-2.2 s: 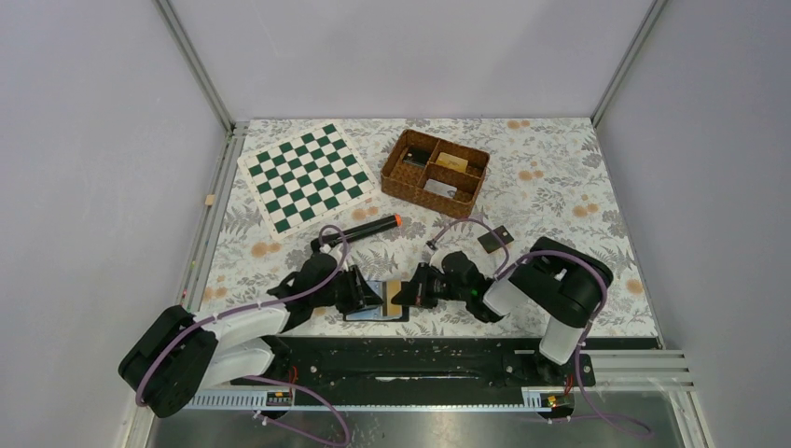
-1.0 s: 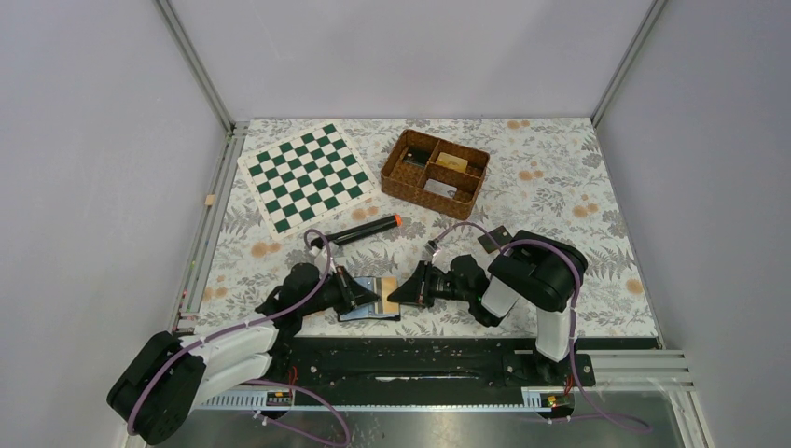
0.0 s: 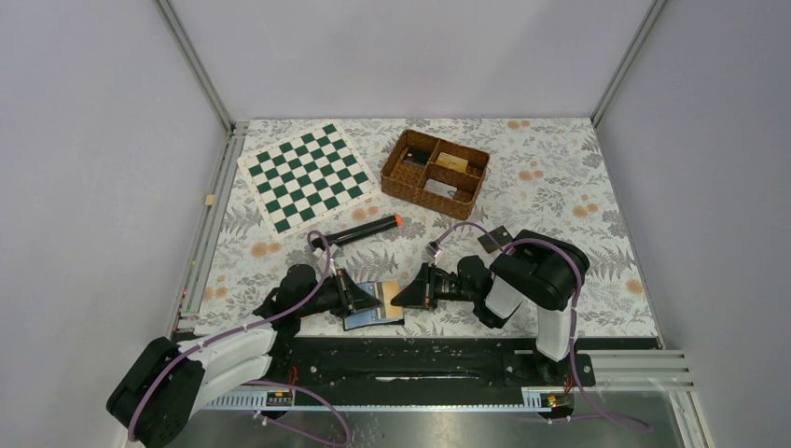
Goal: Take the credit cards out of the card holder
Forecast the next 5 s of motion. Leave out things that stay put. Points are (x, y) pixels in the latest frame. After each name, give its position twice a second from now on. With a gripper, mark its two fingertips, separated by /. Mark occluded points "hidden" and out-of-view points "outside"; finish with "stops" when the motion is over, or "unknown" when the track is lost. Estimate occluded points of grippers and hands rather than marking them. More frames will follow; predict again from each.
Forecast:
black card holder with blue lining: (372, 304) (377, 304) (382, 304) (382, 304) (383, 304) (383, 304) (383, 304) (384, 303) (389, 302) stops

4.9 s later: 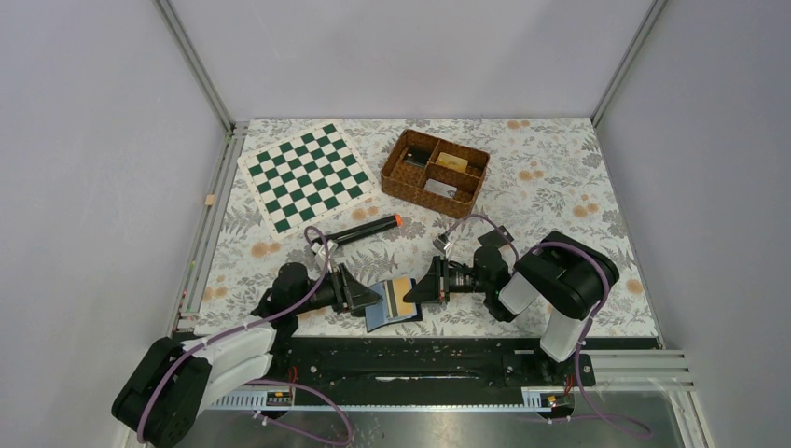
gold credit card: (400, 297) (399, 297) (399, 295) (398, 295) (394, 296) (389, 299) (386, 306) (384, 306) stops
robot's right gripper: (403, 298)/(403, 298) (402, 298)/(402, 298) (400, 296)/(401, 298) (402, 295)/(402, 295) (404, 294)/(404, 294) (406, 295)/(406, 295) (412, 295)/(415, 299) (417, 292)/(419, 296) (404, 293)/(407, 296) stops

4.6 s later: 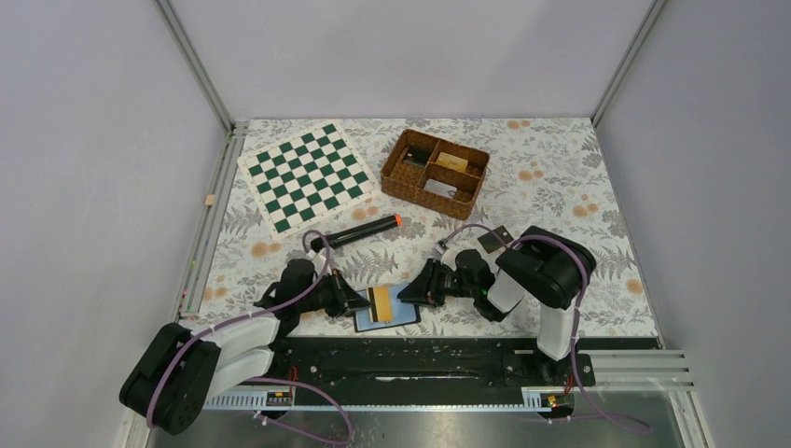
gold credit card: (381, 304) (379, 300) (379, 297) (383, 295) (389, 287) (399, 281) (397, 278) (388, 278) (384, 278) (382, 267) (384, 262)
robot's left gripper: (370, 303)/(370, 303) (368, 301)/(368, 301) (369, 296)/(369, 296) (372, 294)/(372, 294) (371, 291)/(375, 289) (364, 270)/(375, 262) (366, 272)/(377, 260) (371, 279)/(376, 272) (375, 275)/(375, 275) (370, 258)/(370, 258) (374, 257)/(374, 257)
robot's right gripper: (398, 295)/(401, 298) (399, 293)/(404, 296) (389, 291)/(396, 294) (384, 292)/(389, 294) (387, 294)/(387, 294) (411, 270)/(411, 270) (406, 273)/(406, 273) (385, 281)/(385, 281) (383, 297)/(391, 280) (409, 278)/(428, 262) (405, 276)/(418, 268)

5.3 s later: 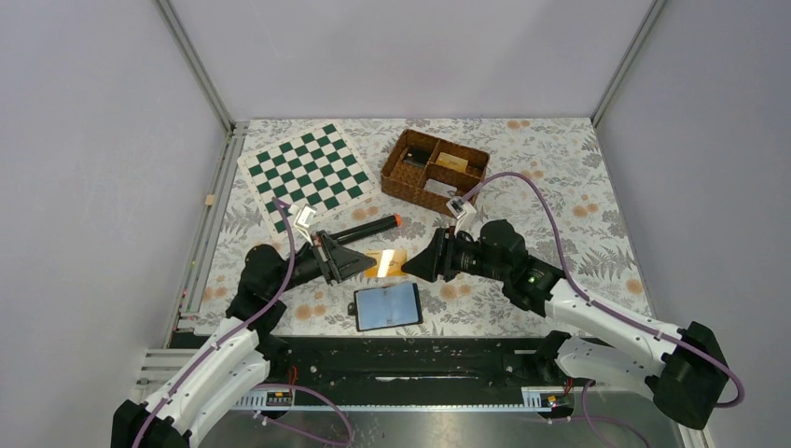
gold credit card: (384, 262) (403, 239) (425, 203) (452, 140) (454, 148) (452, 151) (451, 154) stops
robot's left gripper: (375, 259)/(375, 259) (376, 260)/(376, 260) (358, 249)/(376, 253) (332, 240)/(362, 246) stops
robot's right gripper: (402, 267)/(411, 263) (400, 264)/(400, 264) (437, 202)/(437, 202) (459, 141)/(459, 141) (460, 147)/(460, 147) (458, 154)/(458, 154) stops

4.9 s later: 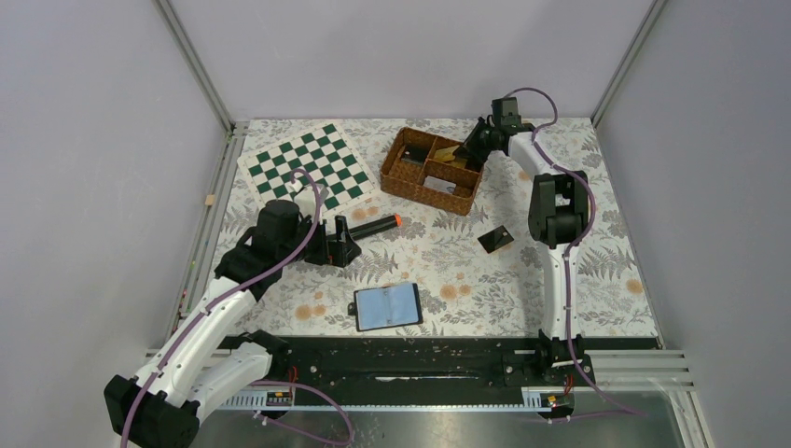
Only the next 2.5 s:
robot's right gripper: (454, 155)/(454, 155) (452, 155)/(454, 157) (452, 156)/(460, 162) (464, 142)/(482, 151) (489, 218)/(520, 223) (500, 252)/(529, 255)

